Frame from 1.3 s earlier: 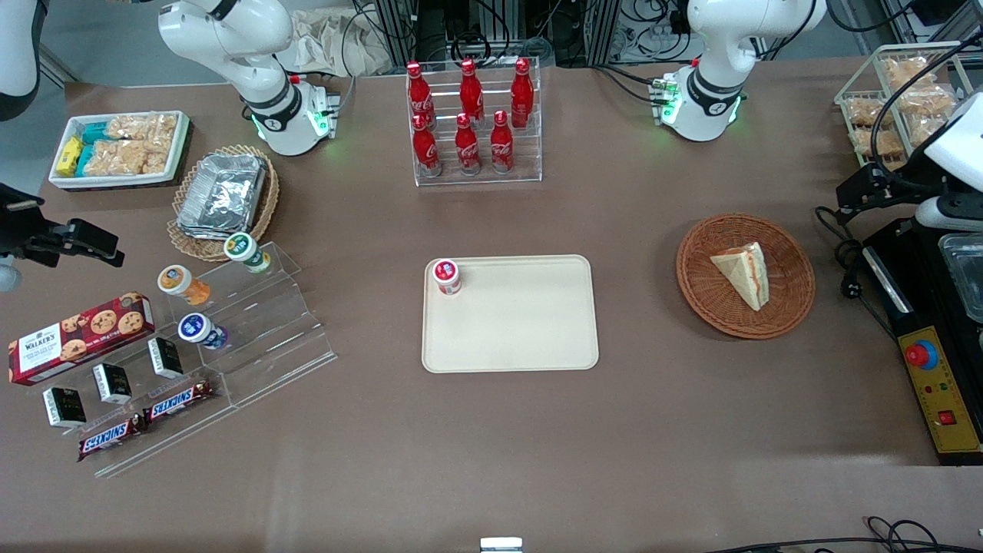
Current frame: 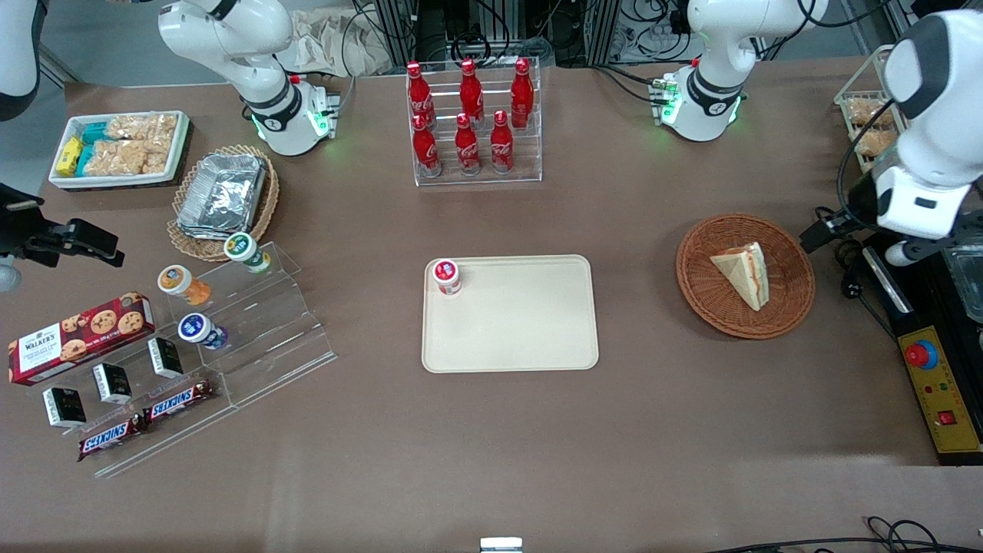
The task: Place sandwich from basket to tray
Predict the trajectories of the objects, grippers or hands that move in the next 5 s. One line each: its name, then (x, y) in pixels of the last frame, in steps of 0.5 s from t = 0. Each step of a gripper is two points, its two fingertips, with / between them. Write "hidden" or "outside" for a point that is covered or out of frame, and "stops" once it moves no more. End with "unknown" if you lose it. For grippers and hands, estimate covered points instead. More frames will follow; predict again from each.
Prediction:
wrapped triangular sandwich: (745, 272) (745, 272) (745, 273) (745, 274) (748, 276) (780, 262) (792, 241) (719, 242) (613, 266) (572, 293) (569, 304)
gripper: (806, 251)/(852, 229) (768, 263)/(803, 241) (739, 272)/(771, 252) (731, 272)/(755, 257) (736, 270)/(748, 262) (768, 258)/(778, 254) (802, 225)/(816, 221) (707, 211)/(722, 209) (592, 239)/(605, 239) (566, 273)/(578, 273) (561, 288)/(573, 288)

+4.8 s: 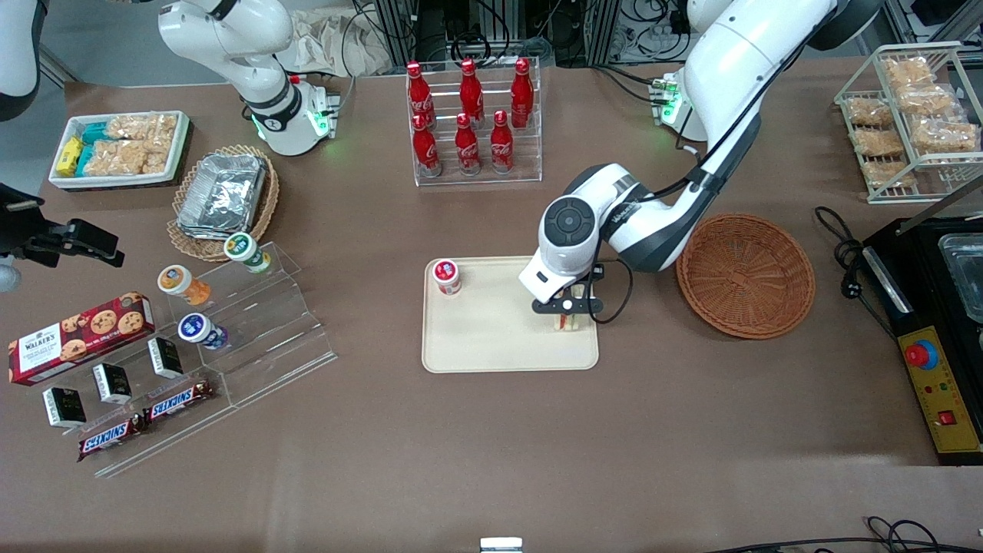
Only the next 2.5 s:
gripper: (561, 283)/(572, 283) (564, 292)/(575, 292) (555, 294)/(581, 294) (548, 306)/(591, 298) (590, 300)/(638, 281) (684, 253)/(740, 234)

